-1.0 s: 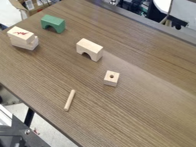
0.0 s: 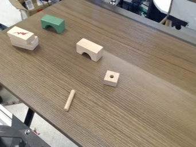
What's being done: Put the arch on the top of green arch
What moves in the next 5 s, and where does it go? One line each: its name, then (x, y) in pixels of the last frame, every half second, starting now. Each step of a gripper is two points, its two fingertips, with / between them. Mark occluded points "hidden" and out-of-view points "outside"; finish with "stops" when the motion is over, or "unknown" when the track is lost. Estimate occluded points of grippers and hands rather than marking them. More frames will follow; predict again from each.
natural wooden arch block: (90, 50) (90, 50) (90, 50) (90, 50) (90, 50) (88, 43) (80, 3) (60, 0) (56, 1) (52, 2) (50, 5)
black robot gripper: outside (65, 19)/(78, 11) (77, 35)/(89, 27) (80, 46)/(92, 38) (81, 51)/(91, 44) (81, 44)/(89, 39) (71, 4)/(80, 0) outside outside (44, 5)/(53, 0) (43, 7)/(52, 1)

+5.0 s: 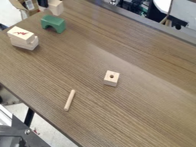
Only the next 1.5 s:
natural wooden arch block: (50, 5) (49, 7) (49, 13) (50, 14)
black robot gripper: (43, 7)/(52, 1) (42, 8)/(51, 2) (42, 14)/(51, 8) (42, 16)/(53, 8)

